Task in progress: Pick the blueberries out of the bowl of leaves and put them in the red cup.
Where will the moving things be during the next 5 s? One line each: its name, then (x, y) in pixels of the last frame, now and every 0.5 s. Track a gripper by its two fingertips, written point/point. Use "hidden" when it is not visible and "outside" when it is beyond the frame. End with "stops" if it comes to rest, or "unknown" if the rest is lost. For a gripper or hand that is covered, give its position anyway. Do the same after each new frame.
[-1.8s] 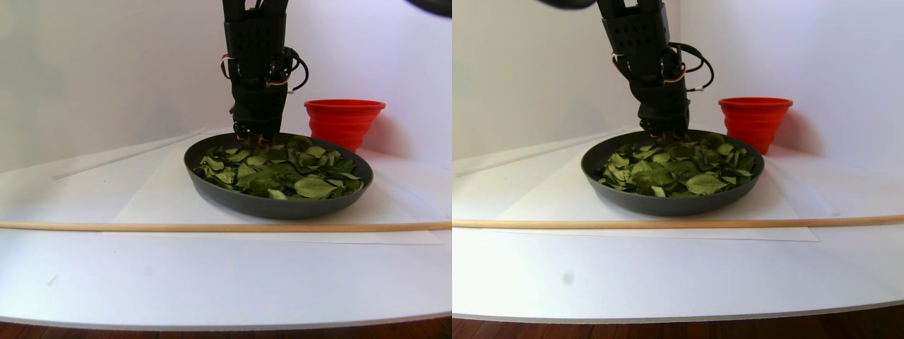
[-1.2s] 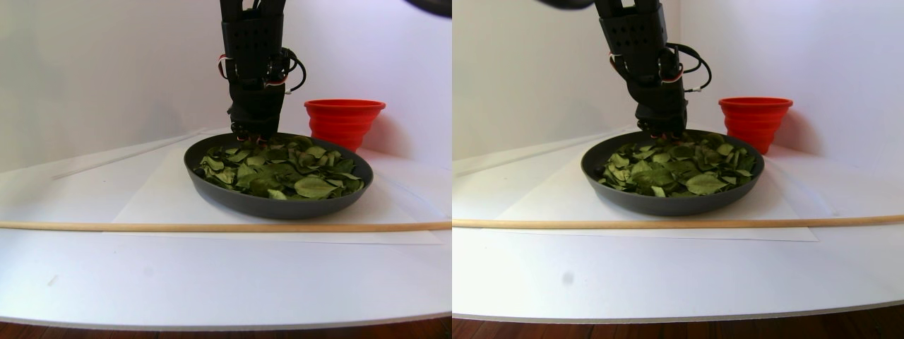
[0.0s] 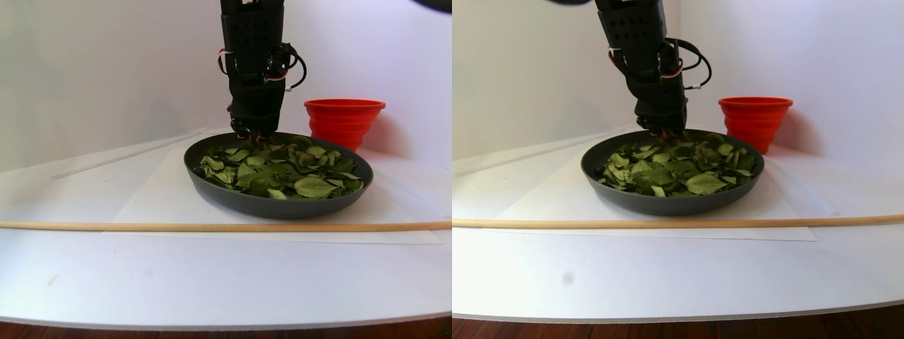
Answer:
dark blueberry: hidden (256, 140) (259, 136) (262, 129) (270, 118) (280, 107) (293, 92) (311, 86) (322, 86) (331, 87) hidden
gripper: (246, 143)/(261, 141) (249, 140)/(263, 138) (252, 136)/(266, 135) (256, 129)/(269, 127) (264, 118)/(277, 117) (275, 107)/(287, 104) (286, 92)/(300, 89) (304, 86)/(318, 83) (315, 86)/(329, 83) (324, 87)/(338, 84) (323, 89)/(343, 86)

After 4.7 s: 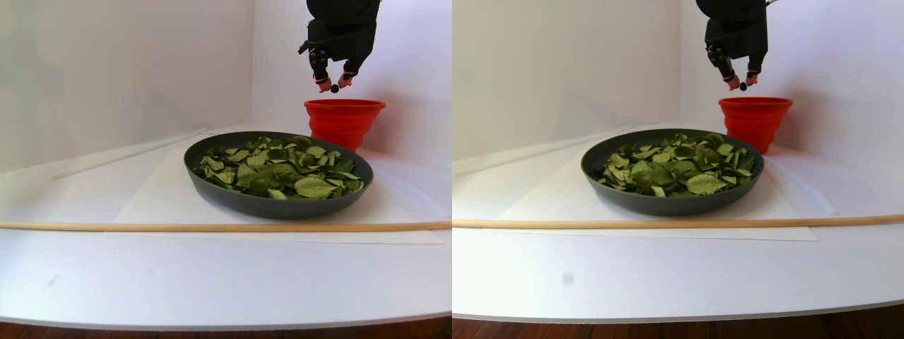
gripper: (328, 88)/(342, 85) (319, 90)/(343, 86) (302, 89)/(323, 85) (283, 89)/(304, 86) (267, 91)/(288, 89) (254, 95)/(275, 93) (241, 97)/(263, 95) (231, 103)/(253, 101) (222, 113)/(244, 112) (213, 123)/(234, 122) (209, 136)/(231, 134)

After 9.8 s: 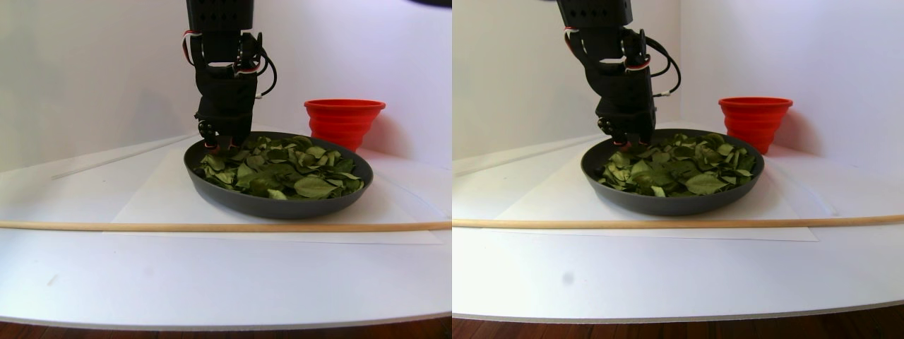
dark blueberry: (223, 150) (228, 148) (235, 142) (247, 132) (262, 126) (274, 119) (285, 113) (297, 105) (308, 94) (321, 81) (331, 80)
gripper: (216, 151)/(232, 148) (221, 148)/(237, 146) (228, 142)/(244, 140) (239, 133)/(255, 131) (253, 127)/(269, 124) (265, 121)/(281, 118) (277, 114)/(292, 111) (289, 106)/(304, 103) (301, 95)/(317, 92) (313, 83)/(330, 80) (322, 81)/(339, 78)

